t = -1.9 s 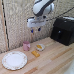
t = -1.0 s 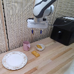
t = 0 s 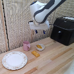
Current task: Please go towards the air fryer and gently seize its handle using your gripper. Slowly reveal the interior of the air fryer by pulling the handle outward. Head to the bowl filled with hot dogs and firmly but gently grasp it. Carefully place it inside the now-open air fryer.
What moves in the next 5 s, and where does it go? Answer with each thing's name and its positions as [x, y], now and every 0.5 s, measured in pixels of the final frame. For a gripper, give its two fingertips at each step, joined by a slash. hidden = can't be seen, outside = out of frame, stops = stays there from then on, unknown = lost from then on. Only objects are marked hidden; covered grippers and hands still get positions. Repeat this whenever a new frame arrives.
gripper: [44, 33]/[38, 33] [46, 34]/[41, 33] [49, 33]/[44, 32] [53, 32]/[48, 30] [57, 32]/[52, 30] [60, 33]/[55, 31] [61, 34]/[56, 32] [62, 34]/[57, 32] [61, 36]/[57, 34] [61, 35]/[58, 35] [61, 36]/[58, 35]

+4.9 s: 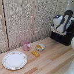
black air fryer basket: [61, 35] [61, 35] [60, 36] [60, 36] [60, 36] [59, 36] [59, 36] [58, 37] [57, 37] [56, 39] [56, 40]
gripper: [61, 36]/[58, 35] [60, 36]/[58, 35] [60, 36]/[57, 35] [59, 36]/[56, 35] [58, 36]/[56, 35] [57, 36]/[55, 36] [57, 37]/[54, 36] [56, 37]/[54, 36] [55, 38]/[52, 37] [53, 41]/[51, 40] [52, 43]/[49, 42]

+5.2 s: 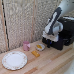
small white bowl: [40, 47] [40, 47] [40, 47] [40, 47] [40, 47] [40, 47] [40, 47] [40, 47] [41, 47] [41, 46] [39, 40]
yellow toy hot dog: [39, 47] [39, 47] [39, 47] [39, 47] [39, 47] [39, 47] [39, 47] [39, 47] [41, 47] [40, 46] [38, 39]
gripper: [51, 43]/[49, 42] [52, 41]/[48, 40] [53, 38]/[47, 37] [53, 38]/[47, 37] [53, 41]/[47, 41] [52, 44]/[45, 44] [51, 47]/[45, 47] [51, 48]/[44, 48] [49, 49]/[46, 49] [46, 46]/[46, 46] [44, 41]/[43, 41]

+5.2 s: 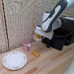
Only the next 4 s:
small white bowl: [38, 38] [40, 31] [45, 26] [49, 24] [51, 27] [53, 31] [53, 35] [52, 38] [52, 38]
yellow toy hot dog: [38, 37] [40, 30] [44, 25] [49, 23] [51, 26] [52, 30] [52, 34] [52, 37] [51, 37]
gripper: [43, 39]/[43, 39] [45, 31]/[45, 31] [51, 25]/[50, 25] [54, 25]/[54, 25] [56, 28]/[56, 28] [58, 32]/[58, 32] [57, 37]/[57, 37] [57, 38]/[57, 38] [59, 39]/[56, 39]

